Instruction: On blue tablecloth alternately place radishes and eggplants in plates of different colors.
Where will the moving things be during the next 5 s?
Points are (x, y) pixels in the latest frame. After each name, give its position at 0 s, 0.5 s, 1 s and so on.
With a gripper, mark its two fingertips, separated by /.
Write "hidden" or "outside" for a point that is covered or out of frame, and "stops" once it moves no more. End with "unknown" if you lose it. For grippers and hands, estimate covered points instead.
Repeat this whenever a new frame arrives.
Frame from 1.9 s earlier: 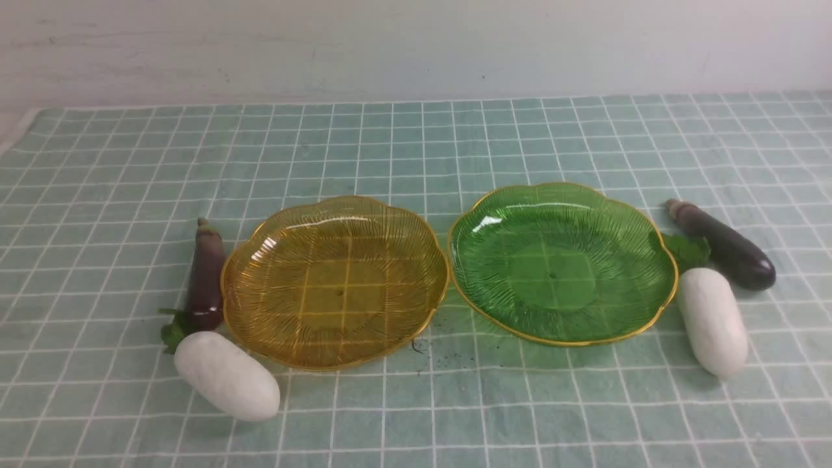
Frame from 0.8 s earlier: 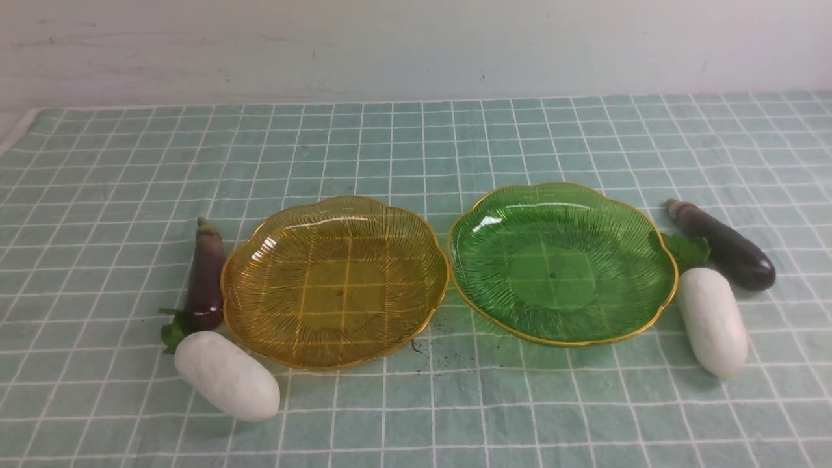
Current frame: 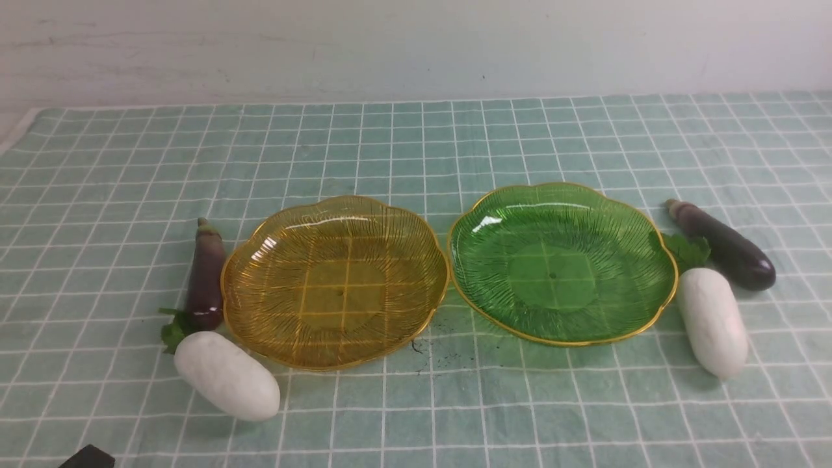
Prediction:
white radish with green leaves: (710, 312) (710, 312) (710, 312) (710, 312) (712, 312) (709, 297) (672, 220) (640, 209) (611, 242) (582, 274) (581, 274)
dark purple eggplant: (727, 248) (727, 248) (727, 248) (727, 248) (727, 248) (727, 248) (727, 248) (727, 248) (727, 248) (727, 248) (732, 216)
robot's left gripper: (95, 466)/(95, 466) (87, 426)/(87, 425) outside outside outside outside outside (246, 464)/(247, 464) stops
robot's right gripper: outside outside outside (750, 314)/(758, 315) (704, 325)/(762, 327) (702, 359)/(748, 361) (705, 278)/(753, 282) (591, 272)/(627, 275) (584, 282)/(634, 286) (684, 234)/(745, 226) (722, 266)/(772, 251)

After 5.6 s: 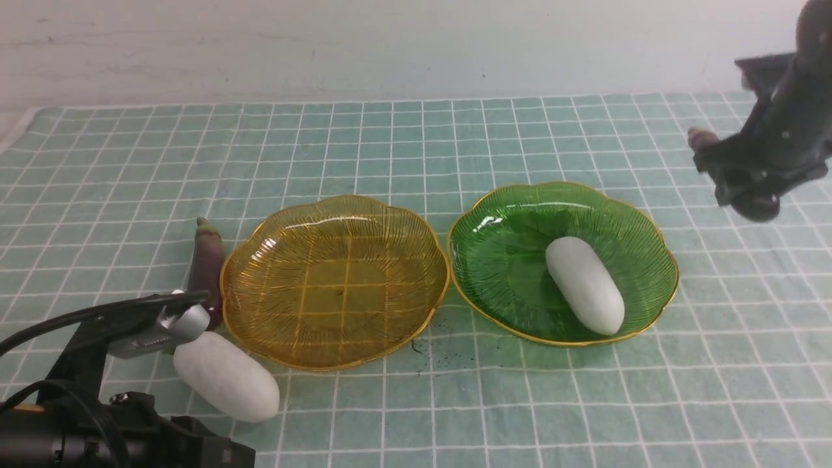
dark purple eggplant: (738, 177) (468, 225) (320, 276) (303, 315) (327, 302) (350, 289) (347, 293) (360, 281) (372, 269) stops
white radish with green leaves: (222, 372) (222, 372) (222, 372) (222, 372) (222, 372) (222, 372) (219, 368) (211, 370) (189, 375) (168, 309) (268, 233)
robot's left gripper: (246, 464)/(247, 464) (246, 462)/(246, 462) (243, 465)/(243, 465) (208, 399)/(220, 397) (139, 398)/(185, 375) (165, 357)/(202, 327) (174, 363)/(206, 329) (179, 359)/(208, 329) (167, 356)/(206, 336) (114, 247)/(165, 237) (274, 174)/(316, 171)
robot's right gripper: (724, 205)/(763, 199) (430, 211)/(459, 209) (329, 283)/(371, 261) (407, 201)/(438, 189) (467, 171)/(467, 171) (530, 259)/(530, 259) (530, 259)/(530, 259) (530, 259)/(530, 259) (554, 236)/(554, 236) (609, 181)/(609, 181) outside

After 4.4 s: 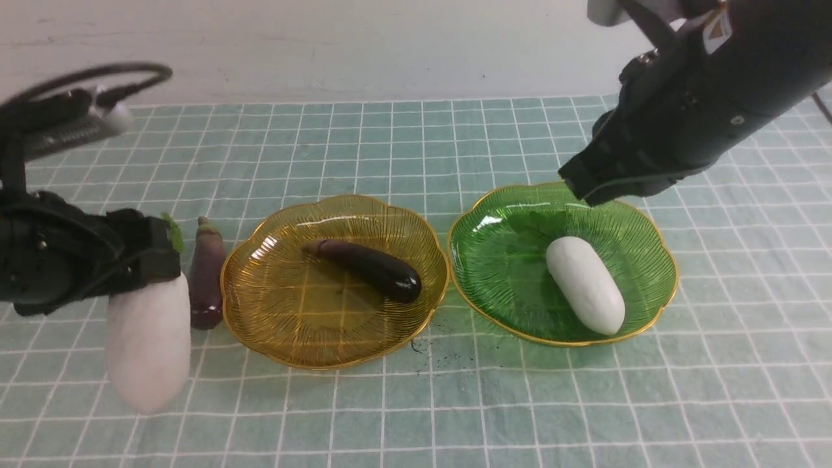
white radish with green leaves: (150, 329) (243, 230) (368, 247) (492, 263) (521, 266) (523, 265) (517, 266) stops
purple eggplant: (205, 278) (205, 278) hidden hidden hidden (205, 278) (205, 278) (205, 278) (195, 270) (143, 208) (244, 254)
robot's left gripper: (123, 278)/(171, 266) (211, 177)/(255, 171) (477, 183)/(515, 187) (526, 201)/(571, 199) (418, 71)/(444, 71) (149, 209)/(149, 209) (174, 224)/(184, 220) (190, 242)/(221, 229) (199, 252)/(220, 243) (143, 145)/(169, 135) (275, 236)/(299, 229)
robot's right gripper: (589, 193)/(589, 193) (803, 263)/(803, 263) outside outside outside outside outside outside outside outside outside

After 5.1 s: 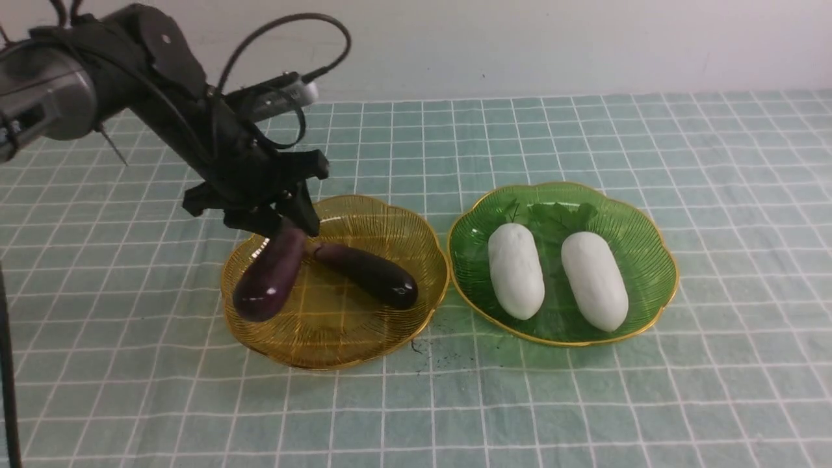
purple eggplant: (272, 269) (296, 280) (315, 290) stops
robot's left gripper: (292, 236)/(315, 230) (295, 239)/(329, 233) (292, 245)/(331, 238) (303, 245)/(313, 244) (282, 176)/(282, 176) (272, 161)/(272, 161) (272, 161)/(272, 161) (267, 148)/(267, 148) (206, 60)/(206, 60) (142, 3)/(142, 3) outside

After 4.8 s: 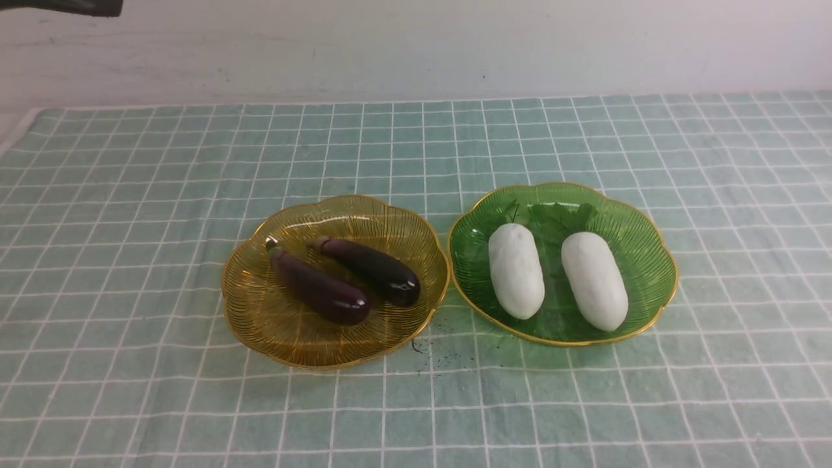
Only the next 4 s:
robot's left gripper: outside outside outside outside outside (34, 455)/(34, 455) outside stops

